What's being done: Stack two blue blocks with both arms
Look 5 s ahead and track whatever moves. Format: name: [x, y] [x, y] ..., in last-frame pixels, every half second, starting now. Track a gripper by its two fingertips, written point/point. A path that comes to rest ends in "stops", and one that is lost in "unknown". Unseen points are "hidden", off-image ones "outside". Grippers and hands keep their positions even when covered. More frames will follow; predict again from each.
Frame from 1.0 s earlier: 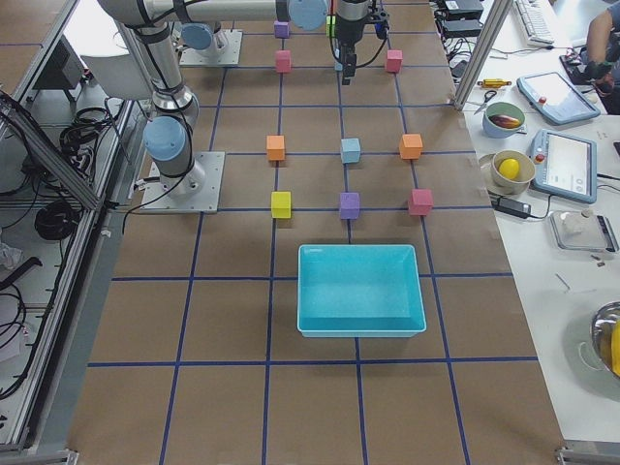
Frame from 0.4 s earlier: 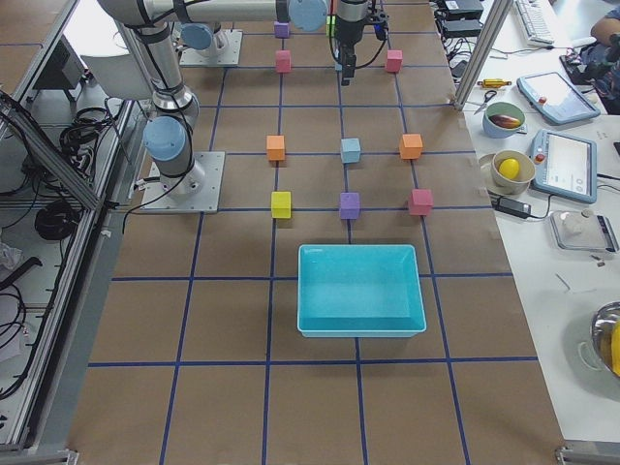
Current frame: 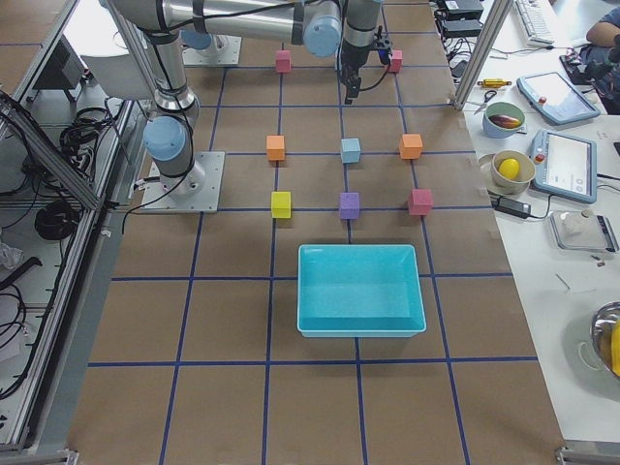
light blue block: [351, 150] [351, 150] [350, 140] [349, 122] [344, 102] stops
light blue block: [343, 60] [343, 60] hidden hidden hidden hidden hidden [344, 67] [342, 79] [341, 84] [342, 85]
left gripper: [349, 104]/[352, 96] [351, 140]/[354, 132] [352, 144]/[354, 136] [350, 127]/[352, 118] [344, 108]/[345, 99] [340, 100]/[342, 91] [341, 81]/[343, 73] [341, 70]/[342, 63] [339, 82]/[339, 75] stops
right gripper: [349, 38]/[349, 32] [348, 38]/[349, 32] [347, 45]/[348, 38] [345, 56]/[346, 49] [344, 62]/[345, 55] [348, 56]/[349, 49] [347, 63]/[348, 55] [345, 71]/[346, 63] [343, 82]/[344, 74] [344, 80]/[345, 72] [348, 69]/[348, 62]

